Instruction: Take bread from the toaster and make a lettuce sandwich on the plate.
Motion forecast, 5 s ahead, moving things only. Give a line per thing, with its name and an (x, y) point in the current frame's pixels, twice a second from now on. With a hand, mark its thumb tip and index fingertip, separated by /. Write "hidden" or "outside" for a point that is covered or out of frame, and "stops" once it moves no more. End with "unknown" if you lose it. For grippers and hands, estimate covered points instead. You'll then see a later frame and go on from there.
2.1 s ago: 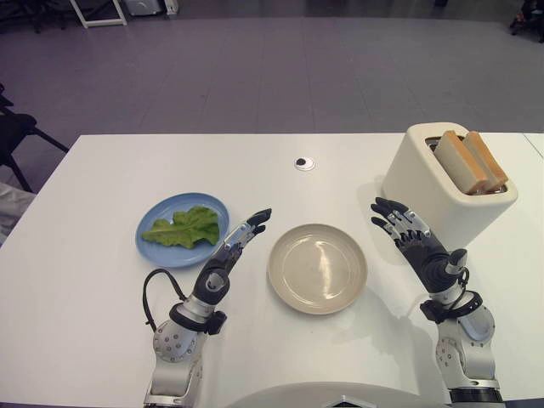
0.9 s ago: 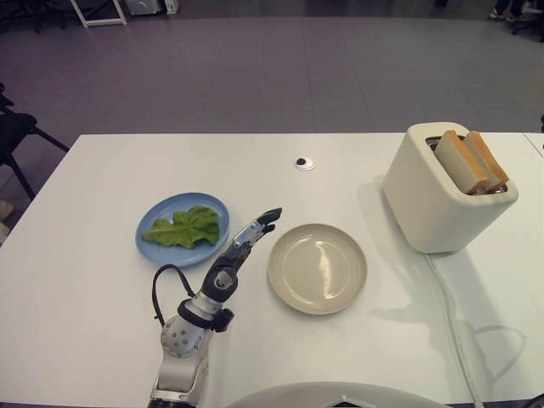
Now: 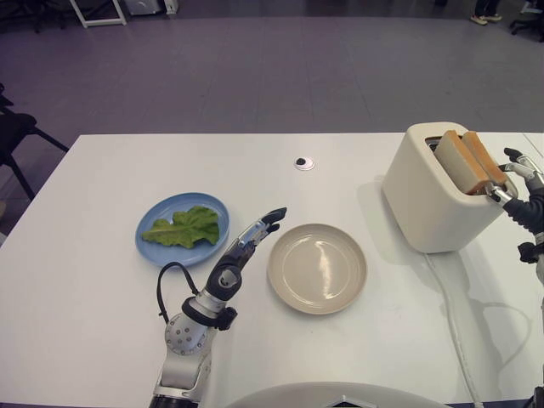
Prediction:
slice of white bread: (477, 167) (476, 165) (481, 159) (503, 85) (338, 228) (326, 251) (316, 269) stops
green lettuce leaf: (185, 228) (185, 228) (185, 228) (185, 228) (185, 228) (185, 228) (185, 228) (185, 228) (187, 228) (194, 229) (234, 241)
left robot hand: (225, 275)/(286, 208) (225, 277)/(287, 210) (225, 279)/(287, 211) (226, 275)/(287, 206) (218, 271)/(280, 202) (217, 271)/(279, 201) (213, 263)/(261, 198) (199, 234)/(187, 196) (190, 245)/(179, 214) (187, 235)/(188, 220) (222, 241)/(227, 230)
right robot hand: (488, 185)/(498, 167) (488, 182)/(496, 165) (494, 173)/(502, 159) outside (357, 222)/(348, 195) (351, 268)/(329, 227) (352, 299)/(317, 246) (371, 279)/(332, 223) (368, 280)/(331, 225) (367, 280)/(330, 226) (375, 266)/(342, 212)

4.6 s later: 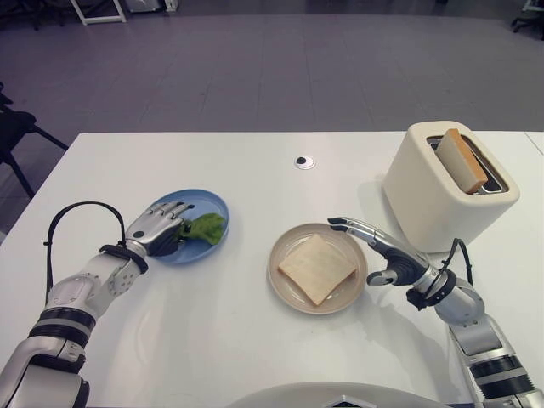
slice of white bread: (457, 166) (457, 166) (457, 166) (457, 166) (457, 166) (457, 166) (457, 166) (457, 166) (448, 151) (434, 127) (397, 146)
green lettuce leaf: (196, 229) (243, 244) (291, 260) (329, 269) (327, 257) (321, 253) stops
left robot hand: (186, 233)/(190, 221) (231, 244)/(236, 232) (277, 254)/(283, 243) (312, 260)/(320, 250) (312, 258)/(321, 239) (320, 288)/(330, 231) (296, 276)/(299, 221) (281, 265)/(278, 214) (279, 262)/(274, 211) stops
right robot hand: (367, 280)/(330, 226) (377, 262)/(346, 209) (387, 244)/(361, 191) (395, 230)/(373, 178) (392, 232)/(370, 180) (390, 233)/(367, 181) (446, 196)/(446, 138) (464, 181)/(484, 140) (455, 168)/(475, 141) (460, 135)/(477, 106) (428, 147)/(439, 121)

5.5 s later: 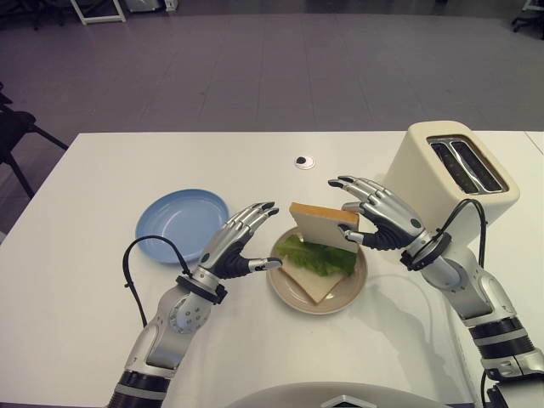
slice of white bread: (316, 269) (316, 269) (309, 276) (299, 287) (301, 290) (305, 292) (308, 286) (309, 283) (311, 269) (315, 239) (317, 215)
slice of white bread: (326, 227) (332, 221) (315, 253) (303, 270) (305, 274) (310, 276) (311, 267) (312, 264) (315, 251) (319, 222) (323, 198)
green lettuce leaf: (320, 252) (320, 252) (309, 261) (298, 276) (301, 278) (305, 278) (308, 273) (309, 270) (311, 257) (315, 227) (319, 203)
beige plate: (317, 269) (317, 269) (310, 272) (301, 283) (302, 286) (305, 289) (307, 284) (309, 280) (311, 266) (315, 236) (319, 212)
left robot hand: (282, 263)/(279, 210) (284, 265)/(281, 212) (285, 267)/(283, 212) (292, 292)/(296, 236) (301, 337)/(315, 278) (301, 340)/(319, 273) (296, 321)/(316, 243) (291, 331)/(301, 296) (291, 333)/(297, 315) (300, 324)/(308, 284) (295, 313)/(310, 253)
right robot hand: (340, 228)/(343, 207) (347, 224)/(348, 204) (335, 271)/(328, 250) (344, 304)/(316, 245) (360, 273)/(338, 212) (375, 263)/(354, 202) (384, 280)/(359, 223) (359, 318)/(347, 286) (348, 326)/(341, 306) (358, 292)/(345, 261) (378, 265)/(350, 221)

